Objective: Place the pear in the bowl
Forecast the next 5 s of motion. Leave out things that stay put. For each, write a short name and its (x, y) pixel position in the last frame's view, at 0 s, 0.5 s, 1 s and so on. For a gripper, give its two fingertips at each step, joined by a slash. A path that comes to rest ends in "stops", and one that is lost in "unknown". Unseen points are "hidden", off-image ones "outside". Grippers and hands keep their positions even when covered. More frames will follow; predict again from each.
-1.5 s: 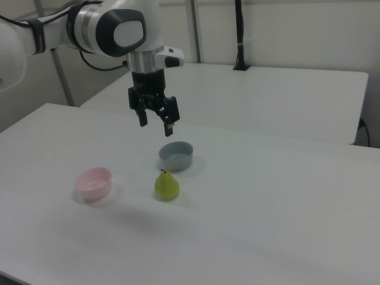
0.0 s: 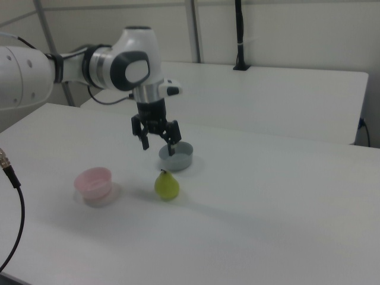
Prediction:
green pear: (167, 186) (167, 186) (167, 186) (167, 186) (167, 179) (167, 150) (138, 139) (95, 136) (90, 148) (92, 162) (93, 176)
gripper: (172, 155)/(148, 150) (172, 177)/(147, 174) (177, 189)/(152, 187) (178, 189)/(155, 188) (178, 189)/(157, 188) (180, 152)/(158, 152) (160, 143)/(139, 142) (104, 139)/(83, 140) (92, 152)/(71, 153) (100, 172)/(79, 174) (103, 179)/(83, 181)

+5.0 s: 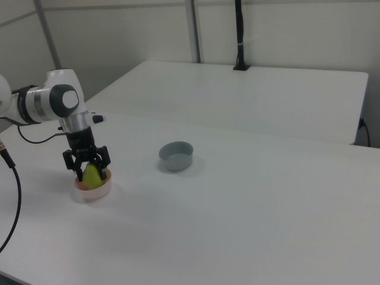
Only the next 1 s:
gripper: (103, 179)/(83, 181) (105, 177)/(81, 179) (102, 156)/(78, 158)

